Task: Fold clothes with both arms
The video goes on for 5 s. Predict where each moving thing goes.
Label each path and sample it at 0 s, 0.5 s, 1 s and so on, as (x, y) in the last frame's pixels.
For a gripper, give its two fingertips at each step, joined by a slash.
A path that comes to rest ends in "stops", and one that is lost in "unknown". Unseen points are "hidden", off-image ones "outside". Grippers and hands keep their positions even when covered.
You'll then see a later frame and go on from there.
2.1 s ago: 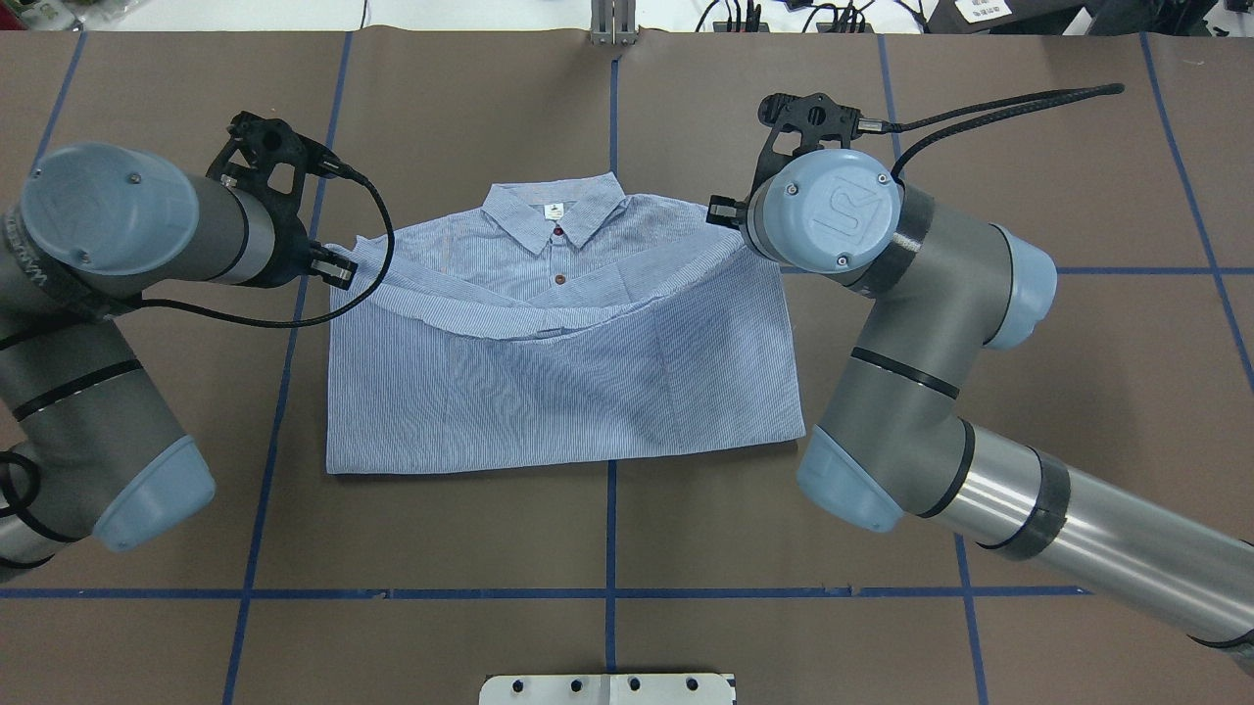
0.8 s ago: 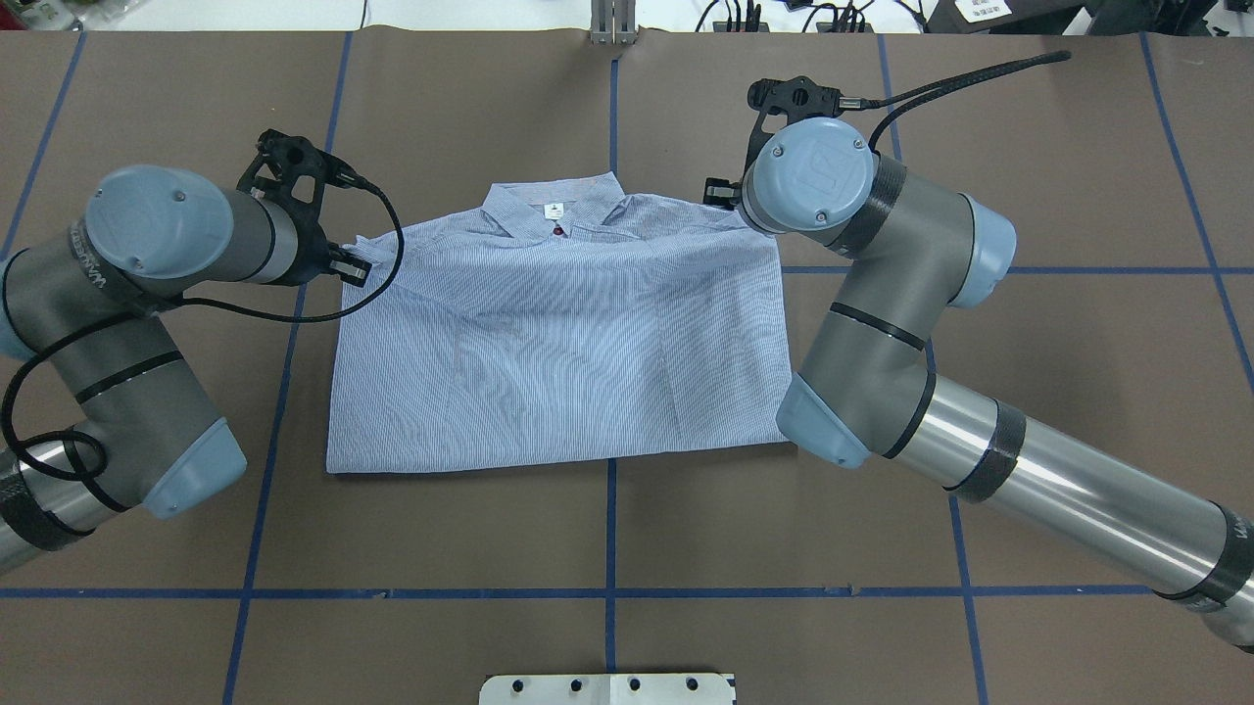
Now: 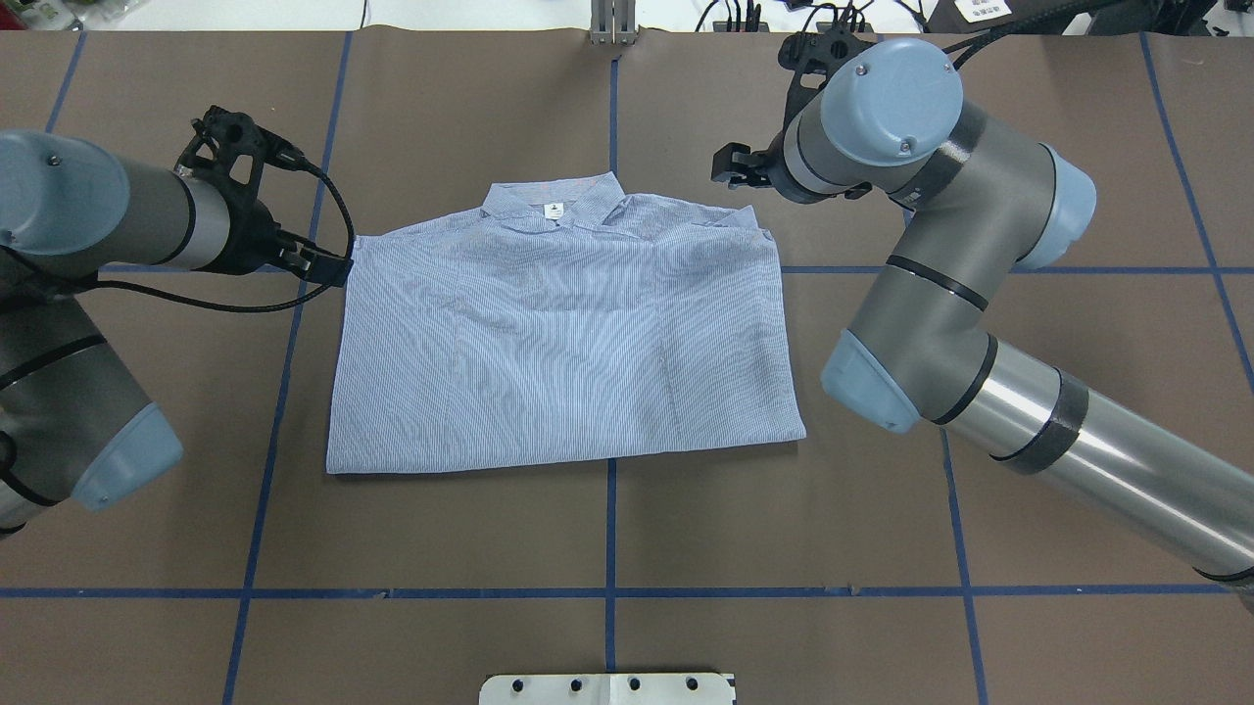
light blue striped shirt: (564, 337) (564, 337) (564, 337) (564, 337) (564, 337) (552, 328) (510, 316) (493, 285) (486, 269) stops
robot's left gripper: (282, 239)/(347, 273) (284, 345)/(347, 367) (316, 403)/(379, 421) (336, 433)/(390, 444) (360, 441)/(369, 443) (333, 409)/(334, 410) (272, 258)/(273, 258) (328, 134)/(329, 134) (377, 87)/(378, 87) (334, 46)/(379, 61) (272, 51)/(338, 76)
robot's right gripper: (734, 182)/(811, 191) (743, 184)/(819, 194) (748, 185)/(825, 195) (749, 186)/(826, 196) (748, 187)/(824, 197) (747, 187)/(823, 197) (742, 189)/(819, 199) (736, 192)/(812, 202) (724, 201)/(801, 211) (684, 211)/(761, 226) (625, 275)/(694, 309)

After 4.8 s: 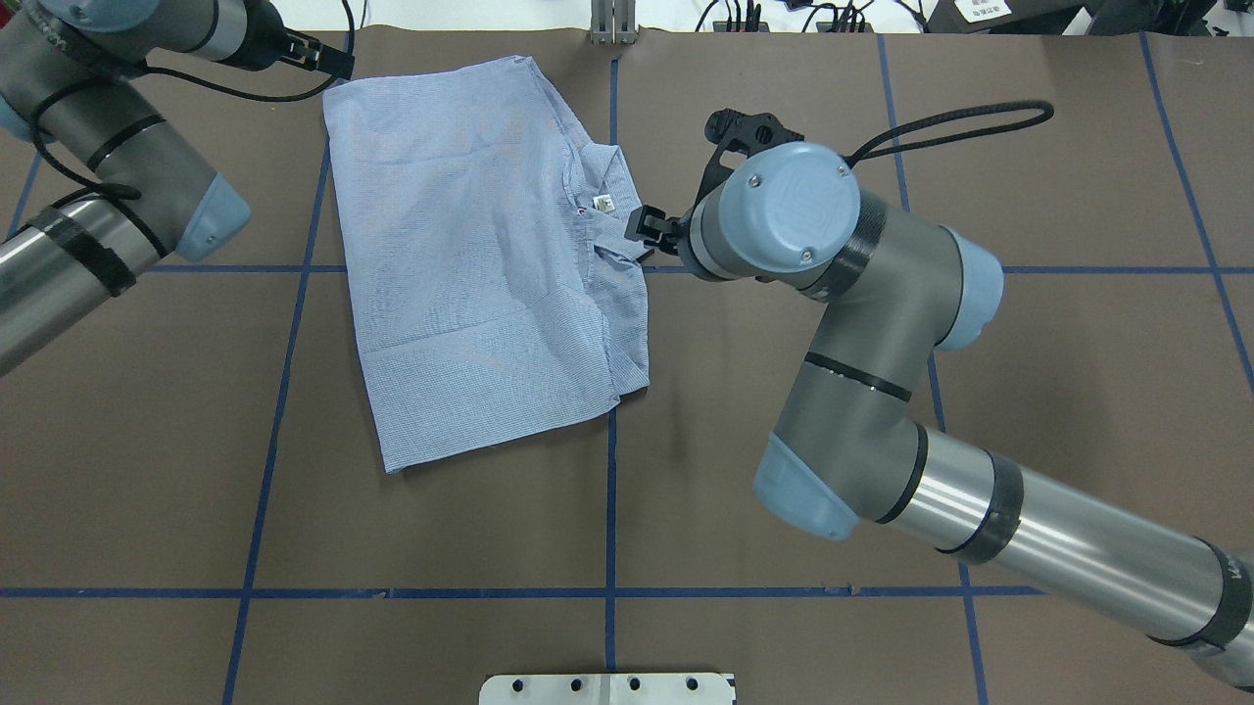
light blue striped shirt: (482, 264) (482, 264) (482, 264) (482, 264) (482, 264) (483, 264) (487, 267) (519, 292) (534, 314) (539, 320) (541, 321)
robot's left gripper: (284, 45)/(350, 70) (271, 55)/(337, 80) (257, 69)/(323, 94) (254, 72)/(320, 98) (254, 74)/(320, 99) (255, 73)/(321, 99) (260, 73)/(326, 97) (320, 161)/(384, 176) (385, 360)/(449, 361) (399, 499)/(463, 491) (420, 534)/(481, 523)
robot's right gripper: (649, 244)/(723, 269) (607, 301)/(667, 344) (597, 335)/(651, 381) (592, 351)/(644, 394) (601, 360)/(636, 389) (615, 372)/(616, 373) (627, 364)/(628, 365) (663, 381)/(664, 382) (676, 401)/(677, 402) (683, 412)/(684, 413) (684, 416)/(685, 417)

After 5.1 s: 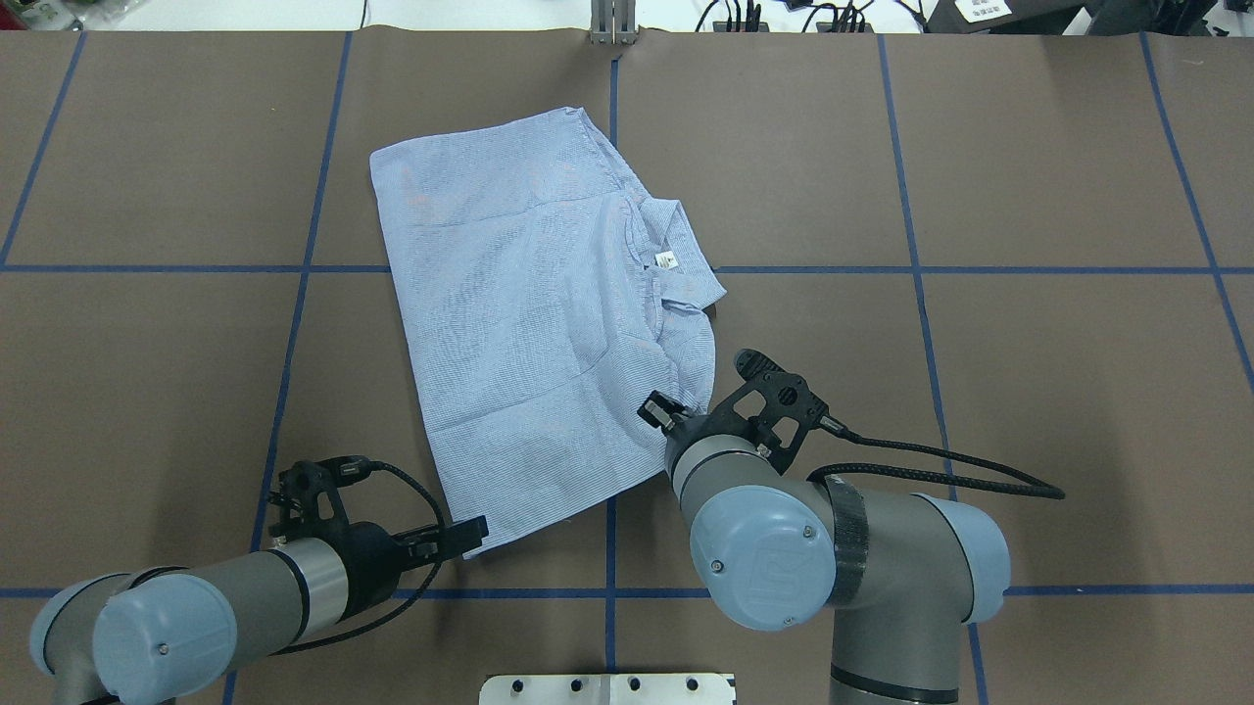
light blue striped shirt: (541, 321) (541, 321) (541, 321) (545, 331) (568, 385) (590, 439) (588, 414) (588, 400) (586, 379) stops
robot's left gripper: (426, 535)/(486, 525) (445, 538)/(503, 528) (472, 535)/(500, 530) (487, 531)/(489, 530) (499, 532)/(501, 531) (469, 561)/(471, 561) (467, 457)/(469, 457) (472, 324)/(474, 324) (462, 289)/(464, 289) (460, 287)/(462, 287) (458, 281)/(481, 280)
robot's right gripper: (684, 416)/(685, 417) (684, 415)/(685, 416) (683, 415)/(684, 416) (683, 415)/(685, 416) (697, 428)/(698, 429) (750, 496)/(752, 497) (729, 438)/(731, 439) (688, 325)/(689, 326) (667, 276)/(669, 276) (664, 270)/(665, 271) (644, 260)/(672, 274)

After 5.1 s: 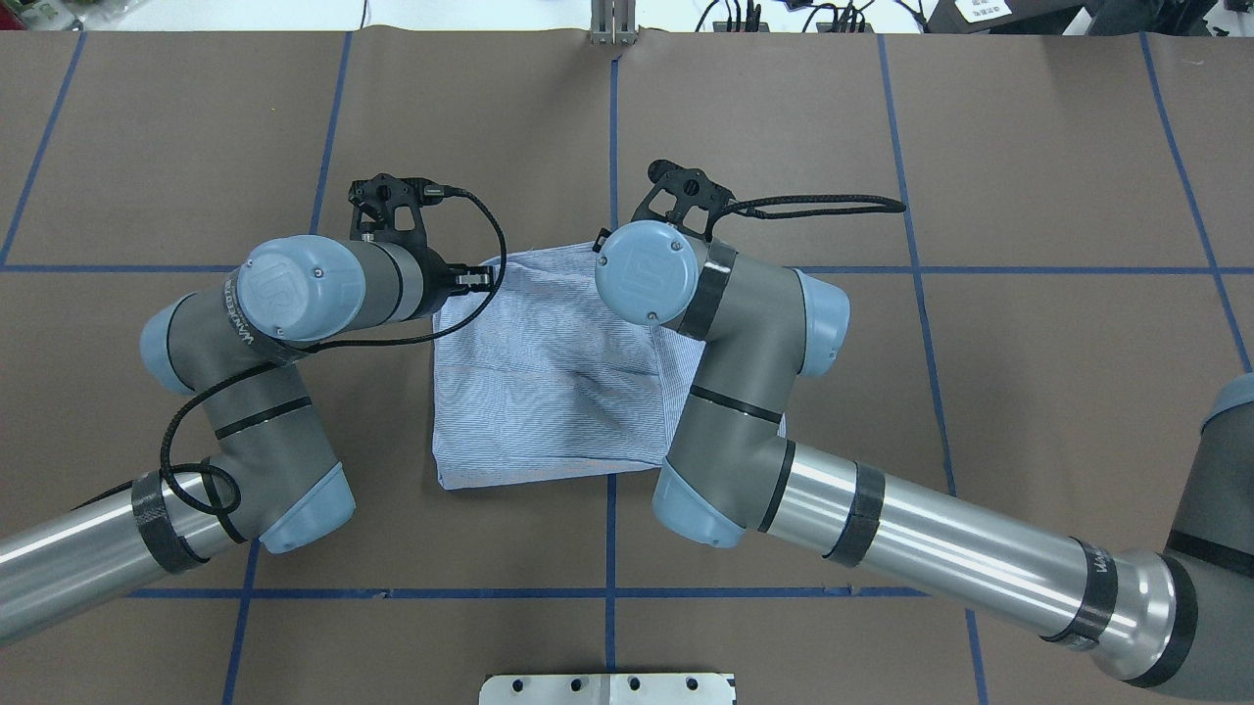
robot's left gripper: (454, 277)/(486, 277) (375, 246)/(443, 261) (157, 216)/(224, 258) outside outside outside outside outside outside outside outside
robot's right gripper: (641, 256)/(673, 272) (635, 218)/(705, 245) (811, 221)/(892, 230) (1146, 246)/(1234, 226) outside outside outside outside stops

